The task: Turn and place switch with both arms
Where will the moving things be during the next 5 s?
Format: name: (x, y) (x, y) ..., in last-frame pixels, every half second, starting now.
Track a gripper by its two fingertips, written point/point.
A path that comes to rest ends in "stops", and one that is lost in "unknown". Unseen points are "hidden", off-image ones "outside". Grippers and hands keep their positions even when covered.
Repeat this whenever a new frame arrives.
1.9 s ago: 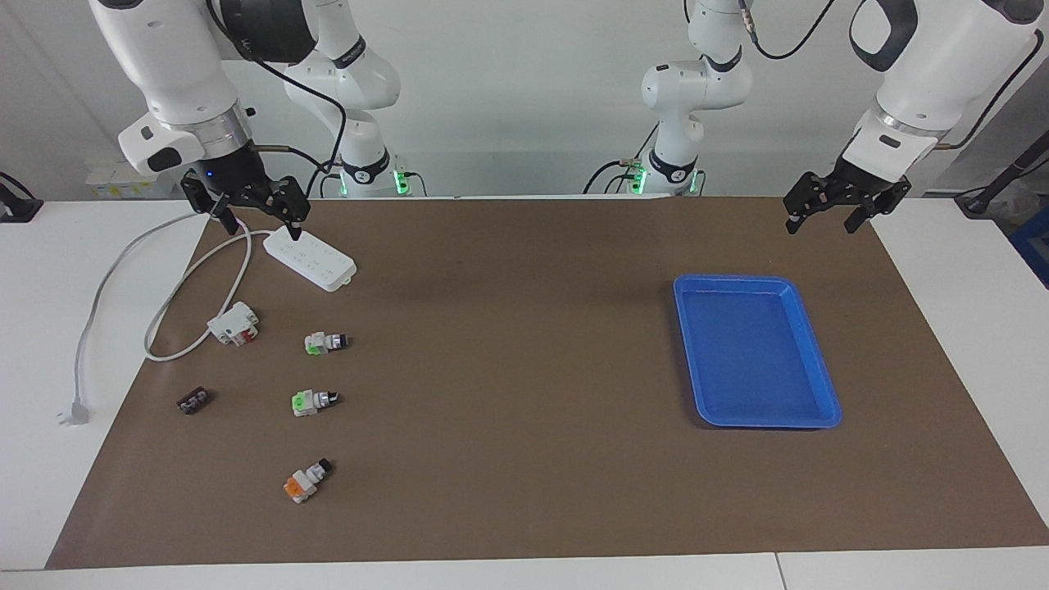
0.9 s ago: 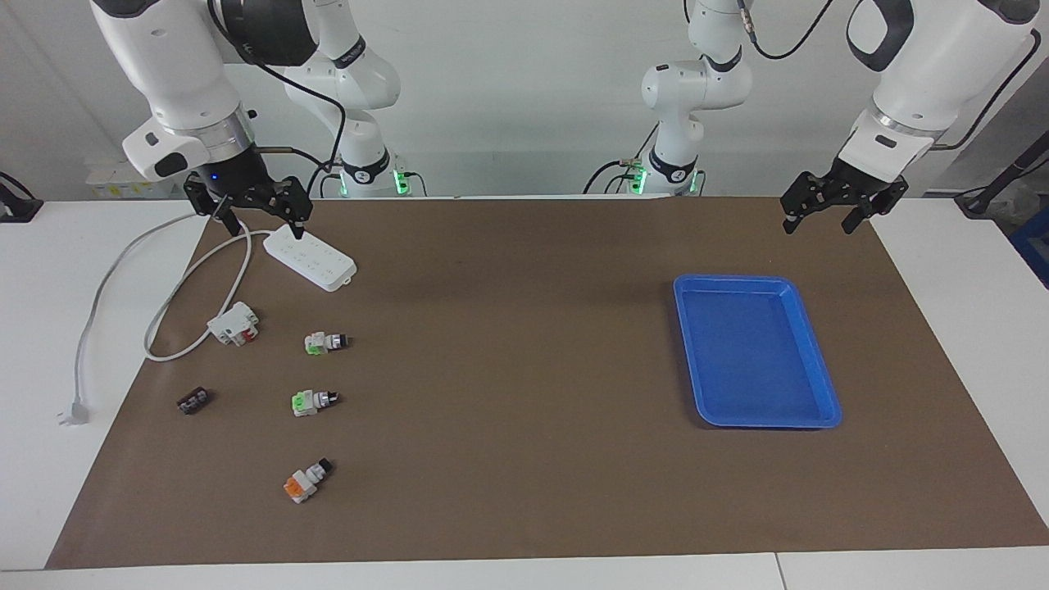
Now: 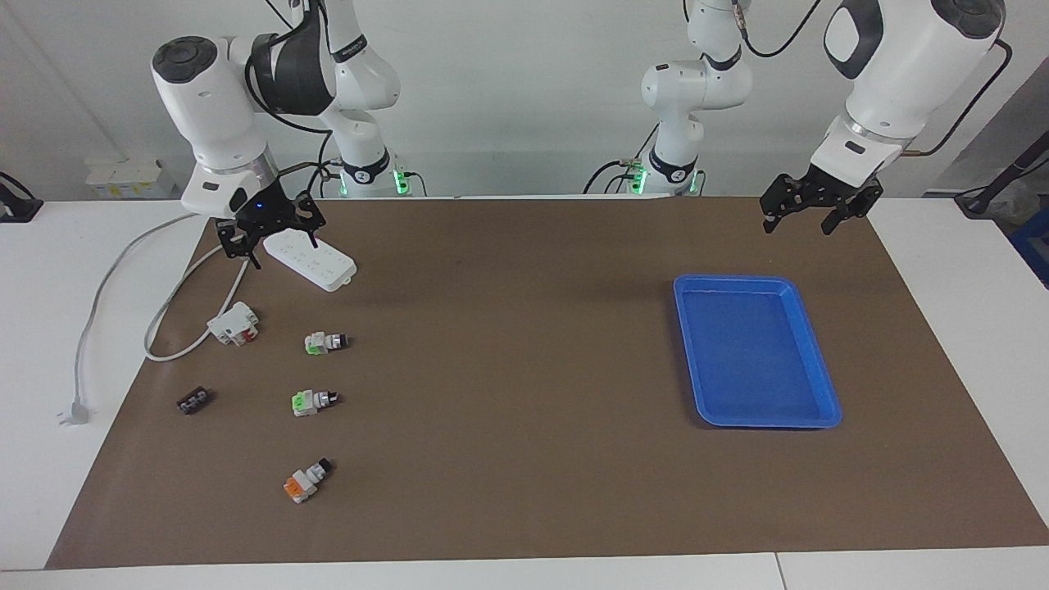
green and white rotary switch: (325, 343) (325, 343) (325, 343) (325, 343) (325, 343) (331, 338) (386, 316) (450, 277) (498, 243) (514, 231) (515, 228)
robot's left gripper: (769, 229)/(824, 230) (757, 232)/(811, 234) (749, 236)/(801, 238) (747, 238)/(799, 239) (745, 237)/(796, 239) (740, 236)/(791, 239) (683, 230)/(721, 238) (610, 231)/(631, 239) (555, 244)/(566, 248) (537, 238)/(546, 241) (533, 233)/(541, 235)
robot's right gripper: (261, 266)/(313, 247) (281, 314)/(314, 280) (307, 352)/(316, 313) (317, 362)/(318, 324) (316, 355)/(316, 330) (315, 348)/(315, 334) (365, 329)/(365, 315) (440, 293)/(439, 280) (493, 251)/(493, 239) (503, 242)/(503, 228) (504, 241)/(504, 227)

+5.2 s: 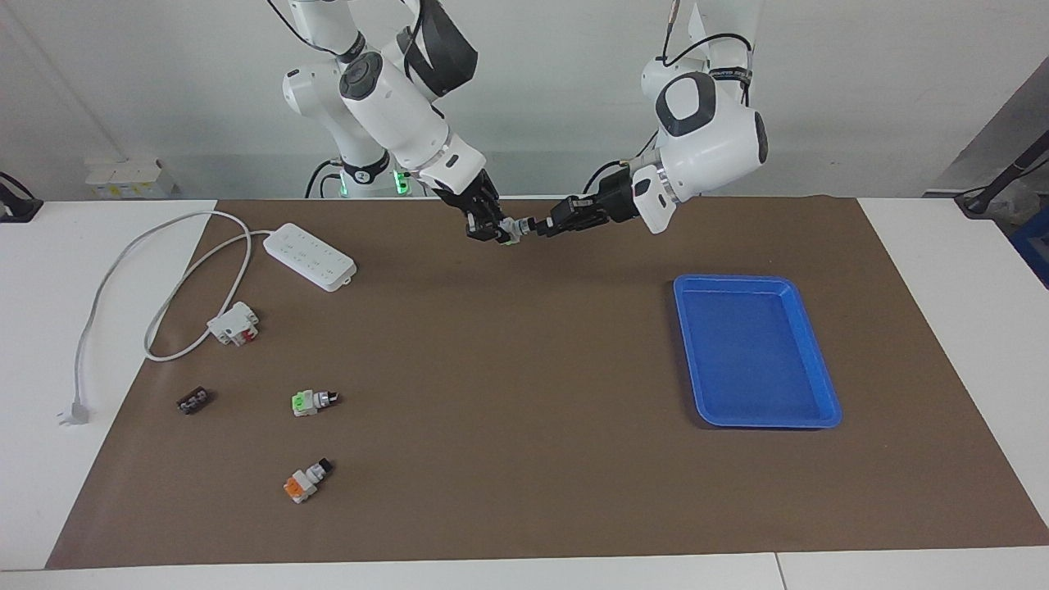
robot's left gripper: (537, 231)/(545, 233) (536, 229)/(542, 230) (534, 227)/(541, 227) (529, 221)/(534, 221) stops

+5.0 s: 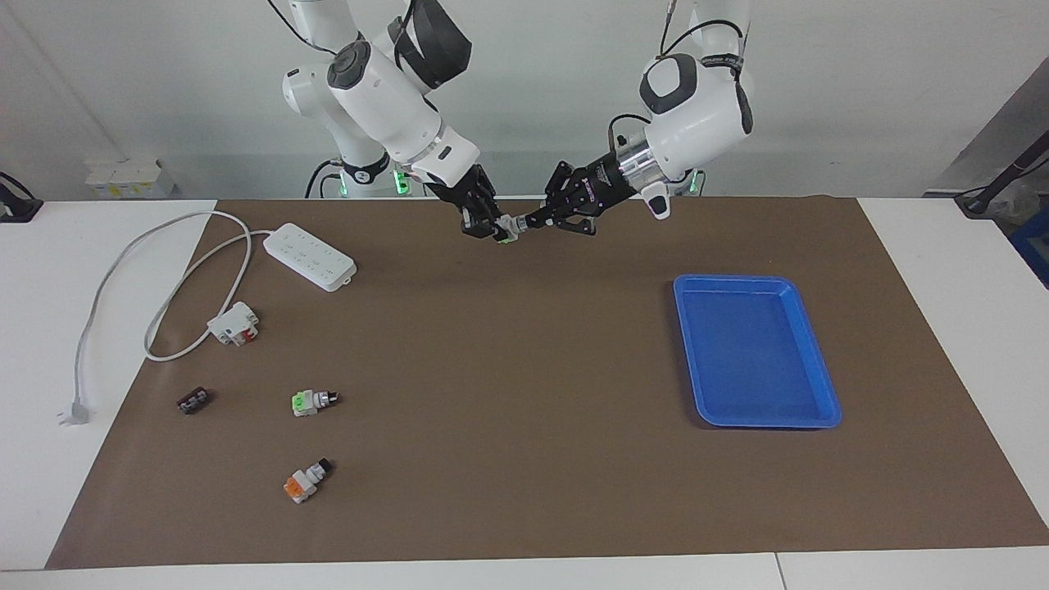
green and white rotary switch: (511, 226) (514, 227) (529, 247) (560, 265) (618, 285) (688, 295) (729, 295) (752, 296) (750, 303) stops
robot's left gripper: (533, 225)/(532, 220) (534, 225)/(532, 220) (550, 239)/(548, 234) (577, 257)/(575, 252) (637, 279)/(637, 275) (705, 289)/(707, 287) (744, 289)/(748, 288) (763, 290)/(768, 289) (769, 283)/(779, 283) (782, 263)/(800, 263) (781, 222)/(802, 222)
robot's right gripper: (502, 238)/(503, 225) (503, 238)/(503, 224) (502, 238)/(501, 210) (473, 244)/(474, 207) (365, 266)/(386, 228) (313, 276)/(369, 248) (261, 271)/(327, 265) (249, 256)/(313, 258) (244, 247)/(305, 252) (235, 242)/(294, 249) (234, 235)/(294, 239)

